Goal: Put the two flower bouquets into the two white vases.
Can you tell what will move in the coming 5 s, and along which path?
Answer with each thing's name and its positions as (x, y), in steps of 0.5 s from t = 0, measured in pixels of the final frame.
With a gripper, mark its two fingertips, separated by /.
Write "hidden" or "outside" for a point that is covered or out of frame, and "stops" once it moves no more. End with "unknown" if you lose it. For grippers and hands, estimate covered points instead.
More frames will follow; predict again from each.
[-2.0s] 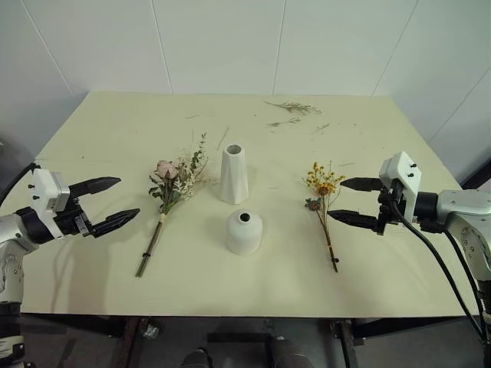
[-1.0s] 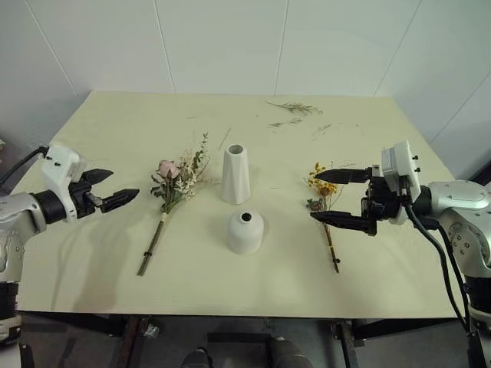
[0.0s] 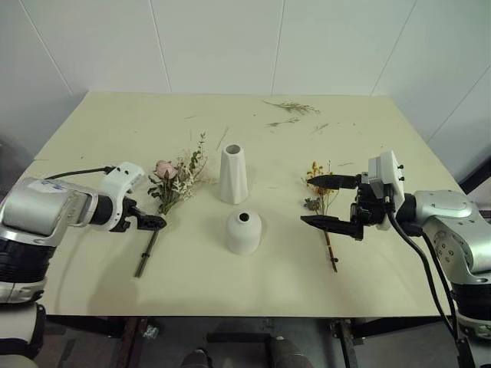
pink rose bouquet: (171, 199) (171, 199) (173, 190) (170, 122) (177, 40) (214, 31) (230, 39) (237, 53) (242, 65) (241, 77) (241, 89)
left gripper: (143, 212)/(166, 224) (150, 218)/(173, 228) (160, 209)/(171, 214) (169, 146)/(174, 148) (190, 62)/(195, 64) (226, 50)/(232, 52) (242, 65)/(248, 67) (247, 82)/(252, 84) (249, 92)/(255, 94) (242, 102)/(252, 110) (235, 111)/(250, 126)
right gripper: (306, 181)/(300, 218) (307, 180)/(302, 217) (318, 181)/(311, 217) (328, 184)/(319, 221) (333, 186)/(323, 223) (338, 187)/(325, 224) (343, 190)/(328, 228) (362, 177)/(343, 212) (380, 157)/(360, 194) (387, 159)/(367, 195) (394, 160)/(374, 196)

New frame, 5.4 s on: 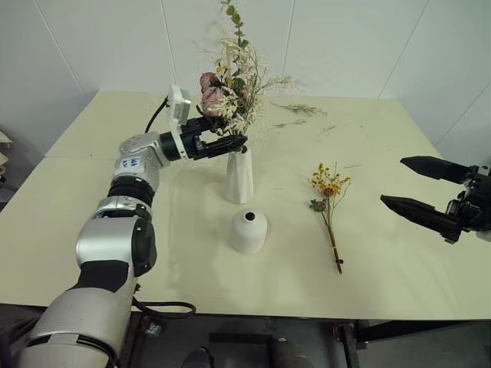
pink rose bouquet: (241, 98) (240, 95) (240, 95) (240, 95) (240, 95) (232, 95) stops
yellow flower bouquet: (325, 211) (325, 211) (325, 211) (325, 211) (325, 211) (325, 211) (324, 210) (325, 191) (330, 115) (294, 82) (250, 86)
left gripper: (229, 119)/(248, 138) (183, 123)/(199, 150) (136, 127)/(148, 162) (99, 136)/(106, 176) (124, 157)/(124, 197) (158, 182)/(148, 225) (162, 192)/(150, 234) (161, 195)/(149, 235) (164, 195)/(152, 235) (167, 197)/(156, 235) (177, 192)/(165, 230)
right gripper: (400, 161)/(380, 197) (385, 176)/(364, 206) (366, 195)/(344, 218) (348, 212)/(325, 228) (337, 219)/(315, 232) (332, 220)/(311, 231) (326, 221)/(314, 227) (323, 207)/(318, 209) (321, 148)/(316, 149) (284, 125)/(279, 127) (249, 139)/(244, 142)

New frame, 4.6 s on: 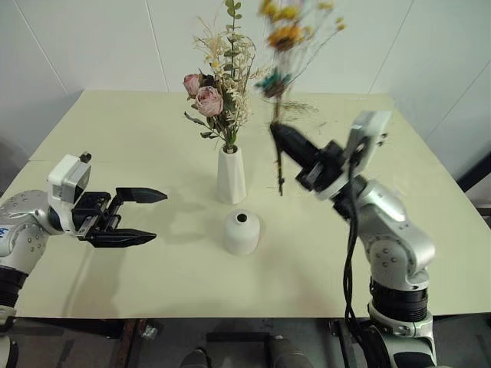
yellow flower bouquet: (285, 78) (241, 88) (238, 91) (217, 102) (219, 105) (223, 110) (225, 116) (226, 122) (222, 123) (217, 117) (220, 129)
left gripper: (168, 197)/(157, 235) (179, 190)/(167, 228) (181, 193)/(170, 230) (183, 196)/(171, 234) (183, 194)/(170, 232) (181, 195)/(170, 232) (182, 194)/(170, 232) (182, 194)/(171, 232) (184, 193)/(172, 231) stops
right gripper: (275, 123)/(270, 125) (242, 143)/(237, 146) (240, 144)/(235, 147) (220, 163)/(215, 166) (221, 165)/(216, 168) (225, 166)/(219, 169) (226, 170)/(221, 173) (228, 174)/(223, 177) (227, 175)/(221, 178) (224, 172)/(218, 175) (226, 179)/(220, 182)

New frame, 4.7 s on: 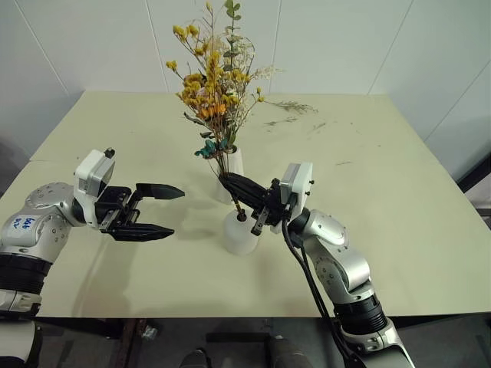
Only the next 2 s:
yellow flower bouquet: (216, 117) (222, 137) (227, 154) (236, 167) (245, 175)
right gripper: (224, 173)/(219, 176) (227, 183)/(222, 186) (232, 192)/(227, 195) (239, 194)/(230, 204) (245, 185)/(226, 214)

